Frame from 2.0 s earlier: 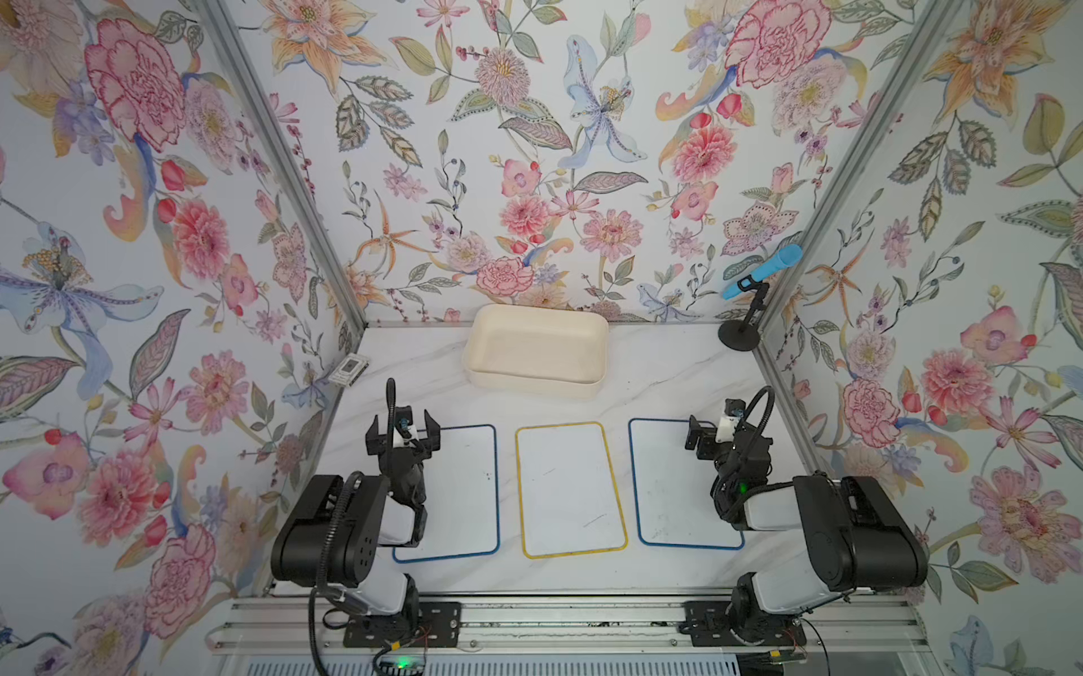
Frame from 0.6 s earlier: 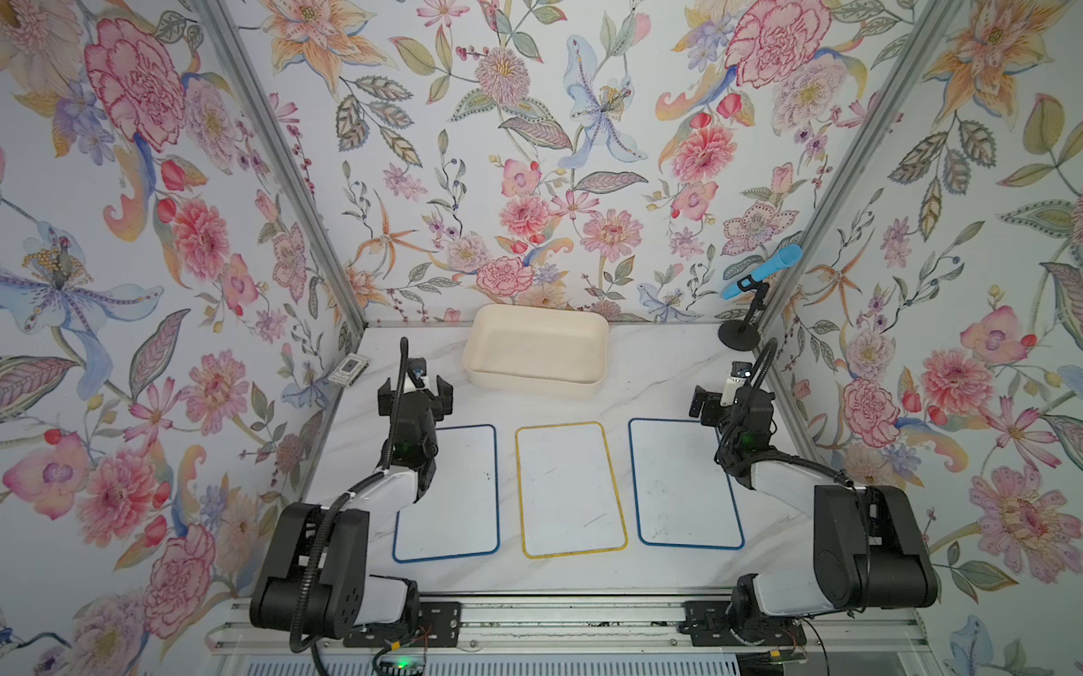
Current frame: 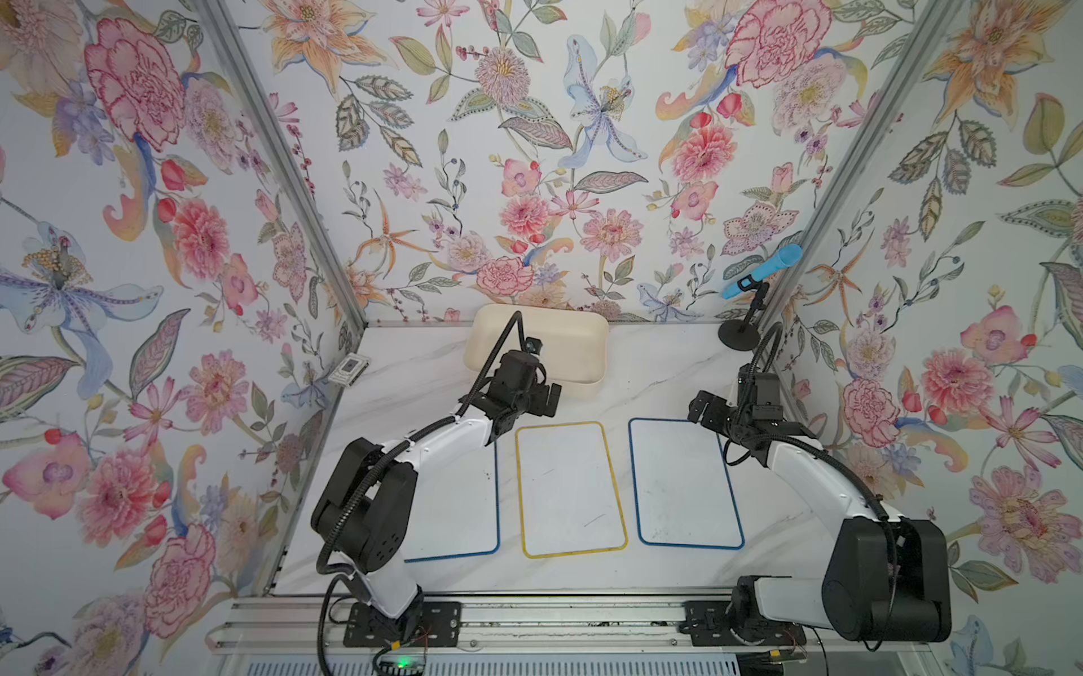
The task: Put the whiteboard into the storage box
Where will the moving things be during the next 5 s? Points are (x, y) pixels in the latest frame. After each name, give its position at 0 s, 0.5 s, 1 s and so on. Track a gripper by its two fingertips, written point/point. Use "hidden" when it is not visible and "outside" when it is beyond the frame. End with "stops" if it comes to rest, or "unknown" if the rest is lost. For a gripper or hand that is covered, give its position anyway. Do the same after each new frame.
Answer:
robot's left gripper: (516, 377)/(555, 388) (595, 415)/(631, 431) (610, 441)/(647, 457) (618, 452)/(655, 467) (621, 460)/(659, 474) (607, 462)/(644, 476) (602, 459)/(637, 472) (616, 467)/(652, 480) (623, 477)/(661, 488) (631, 474)/(668, 484) (620, 465)/(656, 474)
robot's right gripper: (692, 403)/(731, 420) (701, 432)/(735, 456) (705, 443)/(741, 468) (703, 448)/(739, 473) (698, 453)/(732, 478) (688, 456)/(722, 480) (687, 455)/(722, 478) (699, 454)/(738, 475) (698, 458)/(739, 477) (691, 454)/(731, 472) (677, 445)/(714, 462)

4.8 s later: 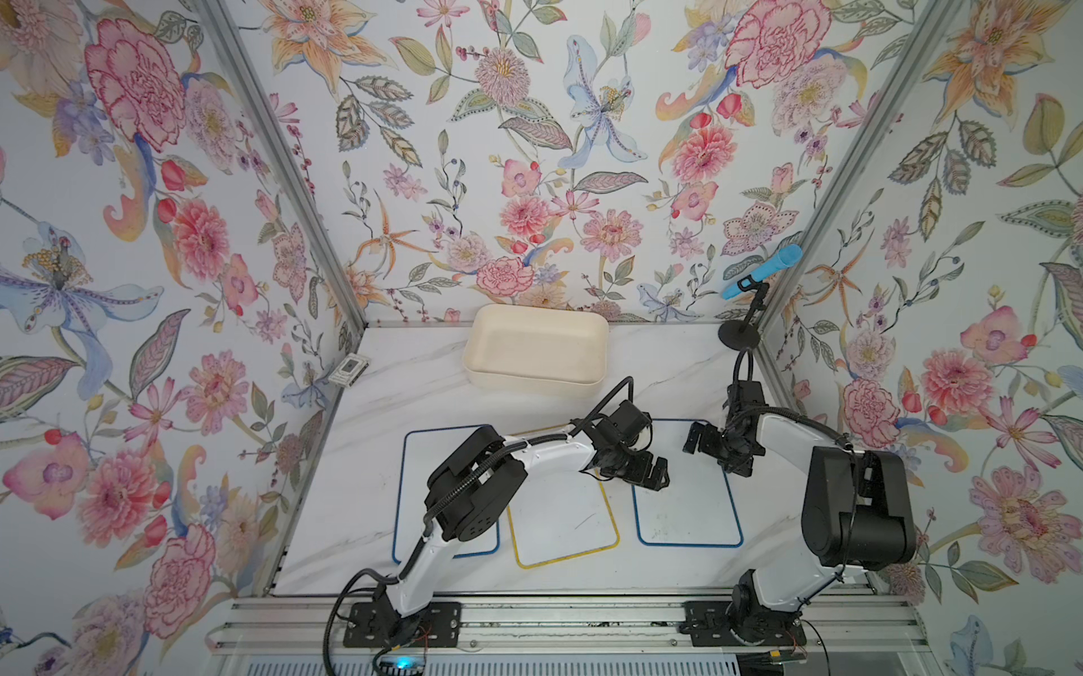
blue-framed whiteboard: (682, 482) (674, 478) (677, 477) (676, 471) (674, 467) (674, 466) (674, 466) (674, 466) (672, 464) (667, 461) (662, 458)
robot's left gripper: (629, 472)/(666, 481) (618, 463)/(654, 472) (621, 464)/(656, 474) (629, 447)/(664, 457) (616, 439)/(649, 449) (617, 441)/(649, 450) (617, 443)/(648, 454) (624, 449)/(653, 460) (628, 455)/(657, 465) (628, 456)/(656, 464) (619, 443)/(645, 449)

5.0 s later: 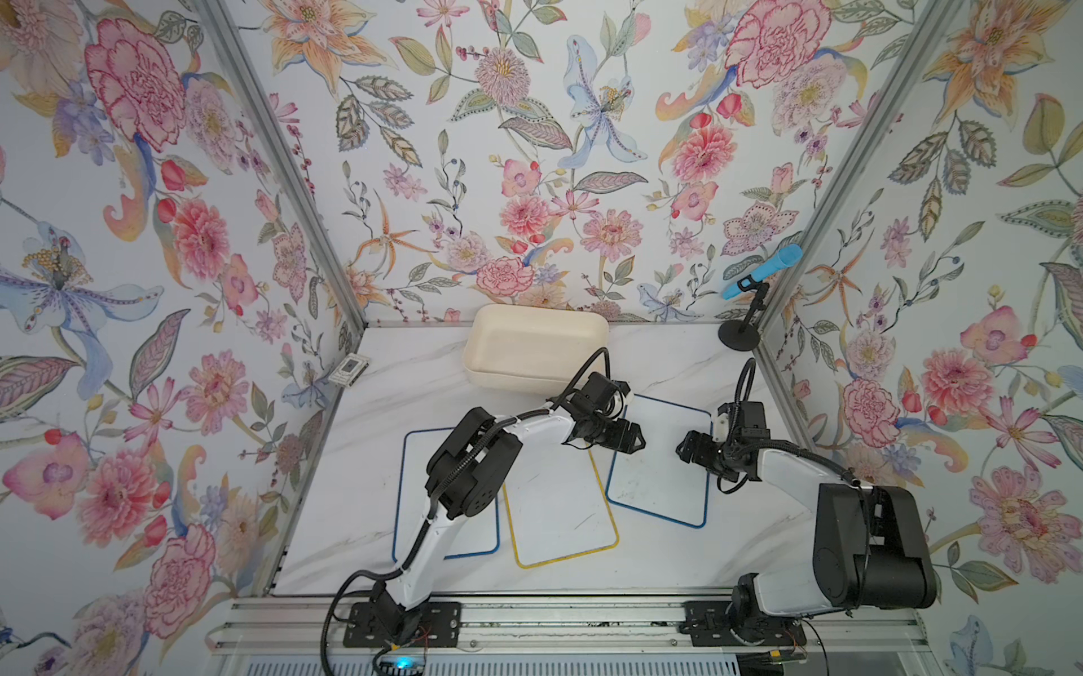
yellow-framed whiteboard: (557, 495) (547, 494) (541, 493) stops
robot's left gripper: (619, 443)/(645, 449) (617, 435)/(642, 442) (618, 429)/(642, 437) (617, 428)/(639, 436) (605, 430)/(629, 440) (599, 432)/(623, 442) (606, 436)/(628, 448) (608, 438)/(630, 451) (604, 437)/(625, 451) stops

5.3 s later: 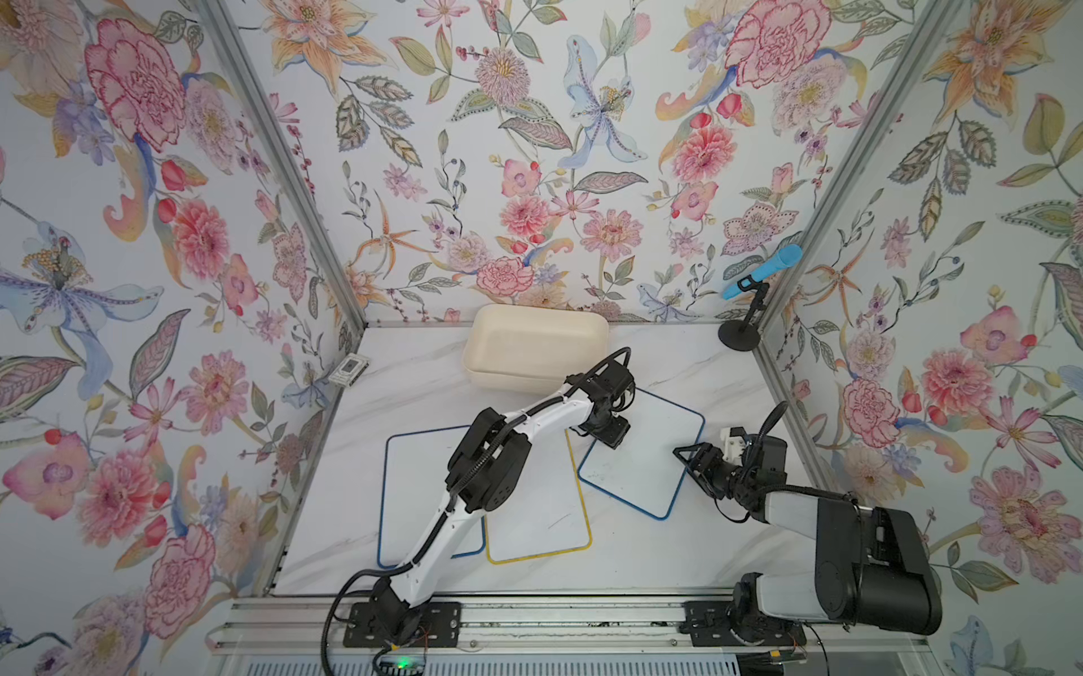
blue-framed whiteboard: (643, 451) (641, 449) (639, 445) (645, 445) (654, 445) (659, 445) (670, 437) (650, 396) (593, 341) (551, 341) (536, 350)
robot's left gripper: (601, 436)/(620, 448) (601, 436)/(620, 447) (599, 432)/(617, 443) (597, 429)/(615, 440) (611, 431)/(628, 440) (613, 432)/(631, 439) (584, 439)/(606, 446) (529, 394)/(555, 397) (457, 430)/(486, 424) (436, 442)/(465, 433) (423, 449)/(454, 438)
robot's right gripper: (673, 449)/(684, 466) (676, 451)/(683, 467) (676, 447)/(681, 460) (675, 442)/(678, 455) (658, 450)/(660, 458) (663, 450)/(665, 453) (676, 446)/(678, 449) (664, 399)/(667, 402) (594, 339)/(598, 344) (533, 332)/(536, 338) (521, 346)/(523, 351)

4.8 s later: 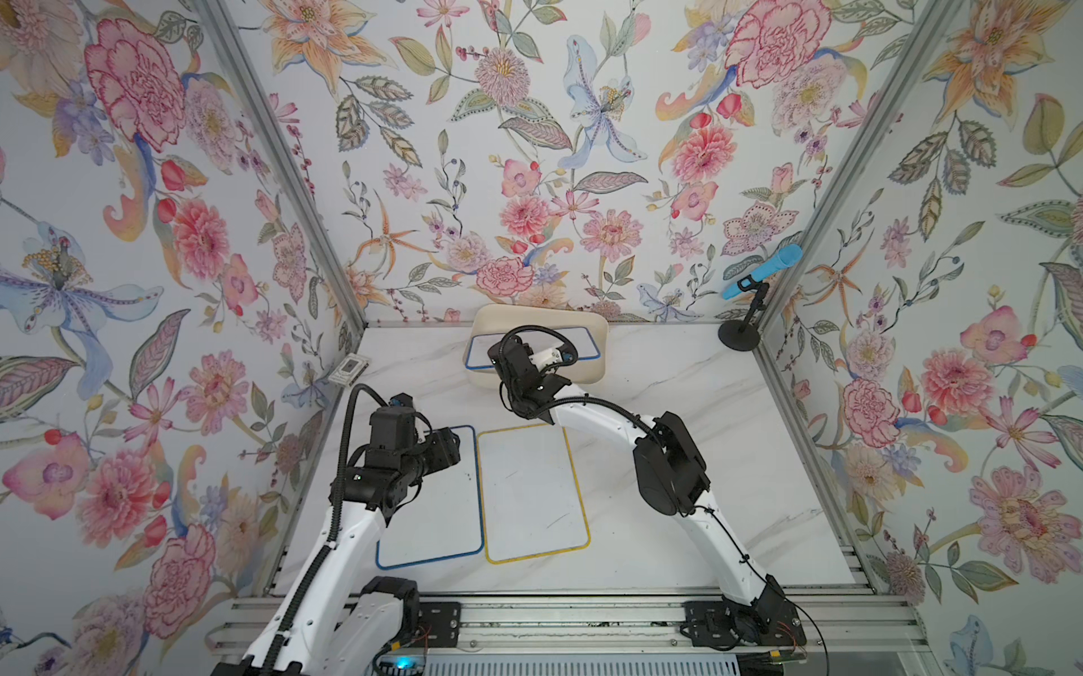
robot's left gripper: (428, 449)/(457, 438) (424, 452)/(455, 441) (427, 453)/(458, 441) (430, 459)/(462, 446) (433, 467)/(467, 453) (436, 468)/(469, 455) (466, 482)/(498, 476) (491, 507)/(524, 505) (483, 536)/(516, 530) (484, 551)/(519, 542) (496, 539)/(530, 529)
robot's right gripper: (520, 343)/(521, 349) (533, 346)/(535, 351) (528, 325)/(528, 357) (516, 320)/(514, 356) (504, 325)/(507, 360) (499, 314)/(497, 350) (532, 366)/(554, 390) (568, 437)/(596, 451) (570, 435)/(598, 448) stops

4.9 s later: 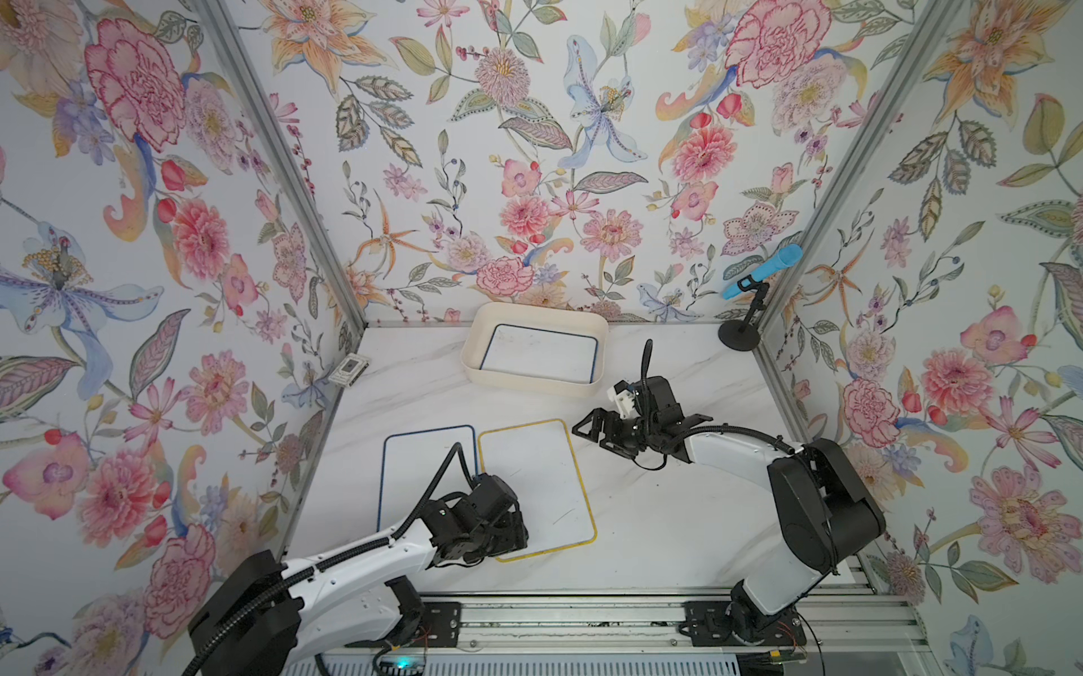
yellow-framed whiteboard: (536, 488) (549, 482) (561, 475) (574, 468) (574, 468) (575, 468) (573, 464) (569, 458) (566, 452) (584, 461) (596, 468)
robot's left gripper: (493, 545)/(527, 535) (494, 508)/(527, 497) (511, 476)/(542, 471) (528, 466)/(561, 464) (523, 458)/(553, 457) (532, 456)/(559, 456) (533, 453)/(554, 453) (530, 442)/(549, 441) (527, 440)/(545, 439) (543, 448)/(561, 448) (552, 459)/(571, 459)
robot's right gripper: (573, 429)/(599, 442) (580, 439)/(607, 452) (586, 444)/(614, 454) (607, 455)/(638, 465) (603, 462)/(634, 471) (592, 459)/(623, 468) (591, 456)/(620, 468) (596, 444)/(614, 462) (599, 435)/(612, 455) (611, 441)/(633, 458) (630, 458)/(656, 474)

